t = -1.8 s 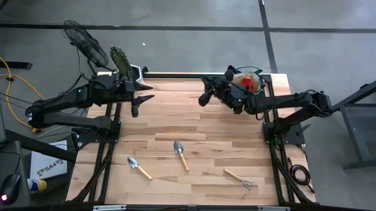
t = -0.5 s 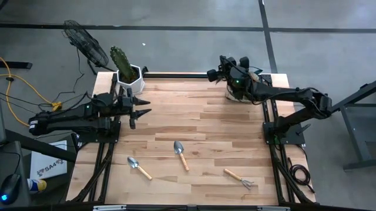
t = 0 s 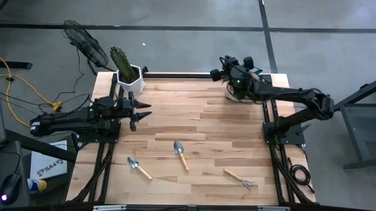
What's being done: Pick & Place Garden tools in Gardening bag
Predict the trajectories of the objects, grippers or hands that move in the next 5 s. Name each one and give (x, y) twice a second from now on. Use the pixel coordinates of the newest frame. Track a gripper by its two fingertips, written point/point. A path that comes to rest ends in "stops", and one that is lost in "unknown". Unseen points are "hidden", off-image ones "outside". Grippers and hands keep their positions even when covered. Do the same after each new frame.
robot's right gripper: (226, 56)/(226, 56) (231, 55)/(231, 55) (233, 55)/(233, 55) (233, 55)/(233, 55) (234, 55)/(234, 54) (233, 55)/(233, 55) (232, 57)/(232, 57) (235, 57)/(235, 57) (231, 59)/(231, 59) (231, 61)/(232, 61) (232, 63)/(232, 63)

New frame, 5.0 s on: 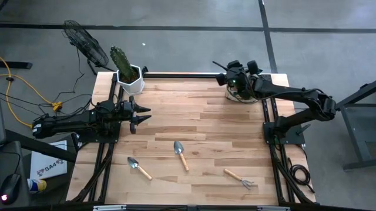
robot's left gripper: (151, 110)/(151, 116) (151, 110)/(151, 116) (151, 110)/(151, 116) (151, 110)/(151, 115) (151, 110)/(151, 115) (151, 110)/(151, 116) (151, 111)/(151, 116) (151, 111)/(151, 116) (151, 111)/(151, 116) (151, 111)/(151, 116) (149, 124)/(148, 129)
robot's right gripper: (232, 63)/(232, 63) (233, 66)/(233, 66) (235, 66)/(236, 66) (236, 67)/(236, 67) (236, 71)/(236, 71) (229, 75)/(229, 75) (226, 77)/(226, 77) (226, 77)/(227, 76) (222, 78)/(230, 75) (220, 81)/(227, 78) (216, 87)/(223, 83)

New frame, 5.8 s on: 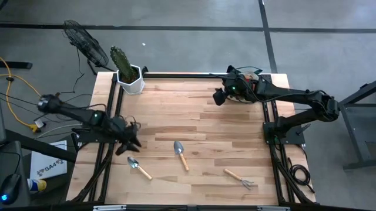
narrow trowel with wooden handle: (139, 168) (139, 168) (139, 168) (139, 168) (139, 168) (139, 168) (139, 168) (139, 168) (139, 168) (140, 166) (147, 150)
robot's left gripper: (141, 148)/(139, 152) (130, 160)/(127, 165) (129, 164)/(125, 169) (135, 164)/(131, 169) (138, 163)/(133, 168) (140, 163)/(136, 167) (141, 165)/(136, 169) (142, 166)/(138, 171) (140, 167)/(137, 170) (141, 167)/(139, 168) (149, 150)/(148, 152)

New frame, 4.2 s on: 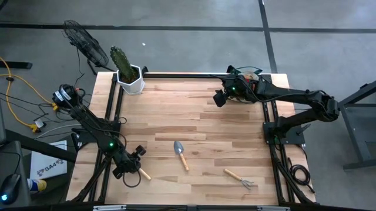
narrow trowel with wooden handle: (139, 168) (140, 165) (152, 140) (160, 115) (164, 94) (169, 88) (171, 89) (173, 90) stops
robot's left gripper: (140, 167)/(137, 170) (141, 164)/(140, 165) (152, 138)/(152, 140) (159, 112)/(160, 114) (164, 92)/(165, 94) (168, 88)/(169, 89) (172, 89)/(174, 90) (173, 89)/(174, 91) stops
robot's right gripper: (216, 91)/(222, 86) (216, 92)/(222, 87) (213, 92)/(219, 86) (201, 96)/(205, 89) (185, 99)/(189, 91) (179, 96)/(183, 87) (179, 94)/(183, 85) (180, 90)/(185, 81) stops

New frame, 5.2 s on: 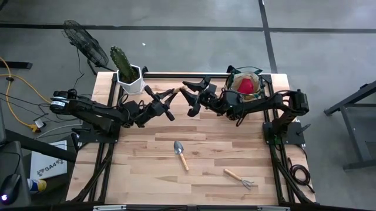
narrow trowel with wooden handle: (176, 91) (177, 91) (177, 91) (186, 89) hidden hidden hidden hidden hidden (238, 103) (242, 104)
robot's left gripper: (175, 91)/(177, 92) (176, 91)/(177, 93) (174, 89)/(178, 95) (171, 90)/(177, 98) (171, 104)/(174, 114) (166, 115)/(166, 125) (160, 116)/(160, 126) (157, 117)/(157, 127) stops
robot's right gripper: (181, 88)/(183, 82) (182, 86)/(183, 84) (181, 87)/(182, 85) (185, 84)/(187, 82) (208, 87)/(209, 85) (219, 98)/(220, 96) (217, 105)/(218, 103) (218, 107)/(219, 105) (226, 104)/(226, 102) (233, 104)/(233, 102) (239, 106)/(239, 104)

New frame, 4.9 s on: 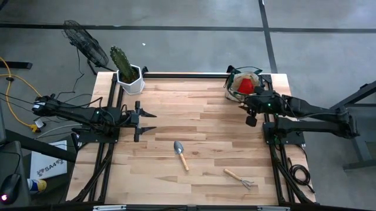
narrow trowel with wooden handle: (242, 104) (243, 102) (244, 100) (245, 98) (245, 96) (245, 93) (245, 90) stops
robot's right gripper: (239, 106)/(240, 104) (240, 101)/(241, 99) (241, 100)/(242, 98) (242, 99)/(243, 97) (244, 99)/(244, 96) (242, 94)/(242, 92) (243, 90)/(244, 88) (247, 86)/(249, 83) (249, 83)/(254, 77) stops

